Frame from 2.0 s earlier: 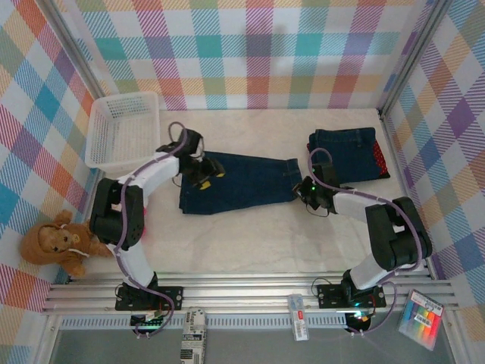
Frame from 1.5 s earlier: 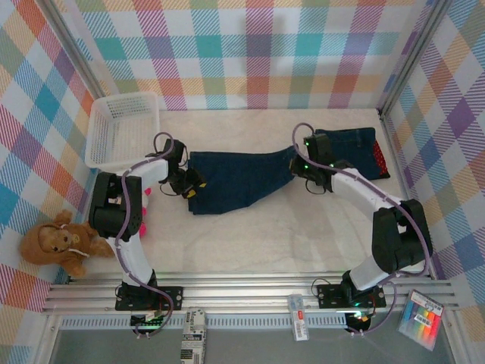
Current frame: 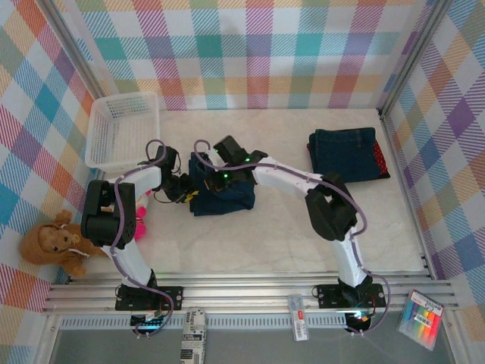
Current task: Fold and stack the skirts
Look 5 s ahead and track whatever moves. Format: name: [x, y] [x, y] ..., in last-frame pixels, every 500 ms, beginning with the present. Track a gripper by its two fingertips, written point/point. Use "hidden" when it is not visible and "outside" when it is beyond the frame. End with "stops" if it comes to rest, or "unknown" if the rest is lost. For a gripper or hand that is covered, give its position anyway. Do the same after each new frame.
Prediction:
dark blue denim skirt: [222, 184] [222, 184] [222, 184] [221, 186] [232, 189] [234, 190] [234, 190] [232, 188] [228, 186] [225, 184] [226, 182]
robot's left gripper: [192, 197]/[196, 193] [180, 192]/[187, 186] [219, 176]/[225, 171] [211, 192]/[216, 187] [221, 177]/[232, 172] [198, 196]/[208, 191] [196, 210]/[203, 206] [206, 210]/[207, 209] [194, 208]/[194, 207] [189, 217]/[194, 210] [196, 172]/[204, 164]
robot's right gripper: [208, 185]/[209, 184] [207, 180]/[214, 177] [238, 158]/[238, 158] [249, 191]/[250, 191] [252, 186]/[260, 190] [248, 175]/[259, 177] [243, 177]/[251, 178] [244, 177]/[245, 177] [243, 159]/[244, 159] [237, 165]/[237, 165] [235, 162]/[236, 162]

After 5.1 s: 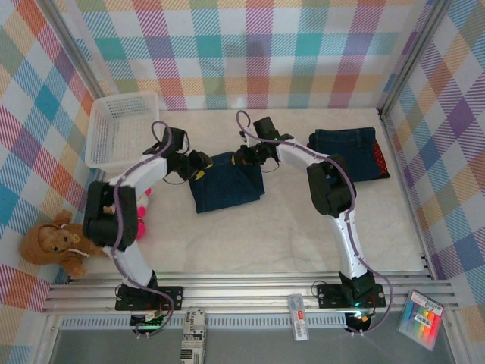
dark blue denim skirt: [226, 182] [225, 180] [225, 180] [229, 181] [230, 181] [229, 180] [227, 180] [266, 165] [305, 150] [326, 138] [344, 151]
robot's left gripper: [204, 172]/[211, 165] [202, 174]/[208, 167] [201, 173]/[208, 166] [204, 167]/[219, 156] [203, 171]/[219, 153] [210, 183]/[226, 166] [210, 183]/[226, 166] [206, 176]/[223, 158] [201, 177]/[218, 159] stops
robot's right gripper: [234, 161]/[235, 162] [234, 157]/[245, 158] [210, 181]/[228, 184] [219, 184]/[238, 190] [235, 157]/[254, 167] [241, 174]/[260, 183] [238, 180]/[244, 183] [269, 171]/[271, 171] [308, 146]/[310, 145] [335, 128]/[337, 127] [352, 151]/[354, 151]

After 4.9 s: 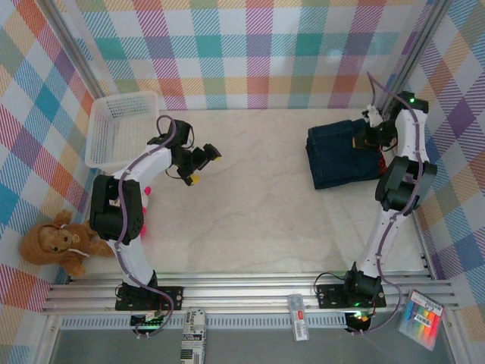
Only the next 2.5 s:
pink and white plush toy: [130, 214] [130, 214] [130, 214] [131, 212] [135, 203] [138, 194]
robot's left gripper: [199, 178]/[217, 160] [199, 178]/[216, 161] [177, 171]/[196, 154] [167, 179]/[187, 161] [130, 201]/[153, 188] [141, 181]/[166, 173]
robot's right gripper: [354, 146]/[356, 146] [358, 148]/[360, 148] [371, 142]/[400, 147] [332, 151]/[357, 155] [336, 165]/[361, 169] [319, 180]/[342, 181]

